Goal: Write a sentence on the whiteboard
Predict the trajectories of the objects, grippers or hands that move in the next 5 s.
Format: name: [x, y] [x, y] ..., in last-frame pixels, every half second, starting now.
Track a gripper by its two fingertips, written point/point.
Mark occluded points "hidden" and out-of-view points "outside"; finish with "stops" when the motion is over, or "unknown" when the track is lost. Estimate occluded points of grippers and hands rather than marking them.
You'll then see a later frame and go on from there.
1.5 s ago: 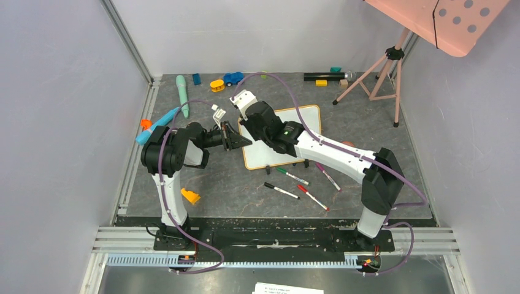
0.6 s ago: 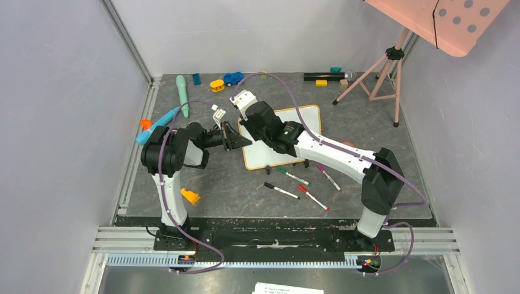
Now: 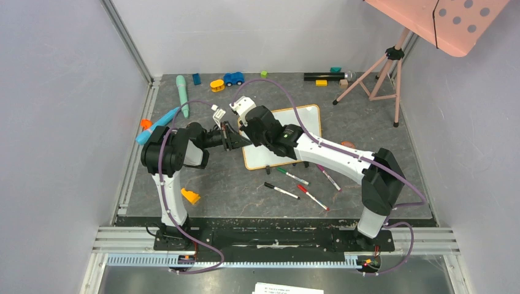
robot's right gripper: [253, 131]/[253, 130] [253, 133]/[254, 132] [253, 129]/[254, 128] [252, 118]/[253, 117] [253, 121]/[254, 120] [253, 122]/[254, 121] [254, 122]/[254, 122] [258, 131]/[259, 131] [259, 132]/[260, 131] [258, 126]/[259, 125] [258, 121]/[258, 120]

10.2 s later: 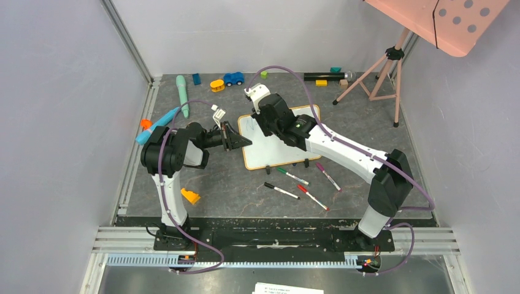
blue marker: [253, 115] [254, 119] [258, 122] [263, 121] [266, 119] [268, 120] [269, 121] [270, 120] [267, 119] stops
robot's right gripper: [264, 121]/[264, 121] [262, 126]/[263, 125] [267, 129]/[268, 128] [268, 128]/[269, 127] [272, 124]/[273, 123] [273, 125]/[274, 124] [275, 126]/[276, 126] [275, 126]/[276, 125] [274, 127]/[275, 127] [272, 124]/[273, 123] [271, 124]/[272, 124]

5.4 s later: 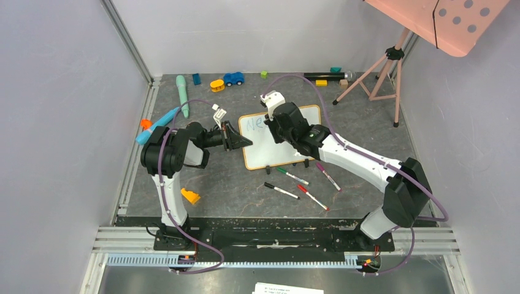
blue marker: [266, 121] [266, 119] [267, 117] [269, 117] [270, 116] [274, 114] [278, 112] [283, 111] stops
robot's right gripper: [273, 128]/[274, 128] [273, 127]/[274, 126] [273, 123]/[274, 122] [275, 126]/[276, 126] [277, 127]/[278, 127] [277, 121]/[278, 121] [278, 119]/[279, 119] [288, 119]/[289, 118] stops

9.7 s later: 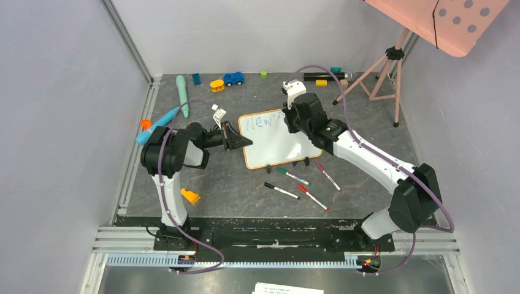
blue marker: [284, 109] [285, 112] [286, 115] [287, 118] [286, 115] [290, 111] [295, 110] [298, 111] [298, 111] [296, 110] [294, 109]
robot's right gripper: [287, 118]/[288, 118] [287, 120]/[288, 119] [289, 126]/[289, 126] [288, 130]/[289, 129] [285, 128]/[285, 128] [285, 119]/[286, 119] [293, 119]/[294, 119] [297, 122]/[298, 121] [298, 121]/[299, 121] [298, 123]/[299, 122] [294, 122]/[295, 121]

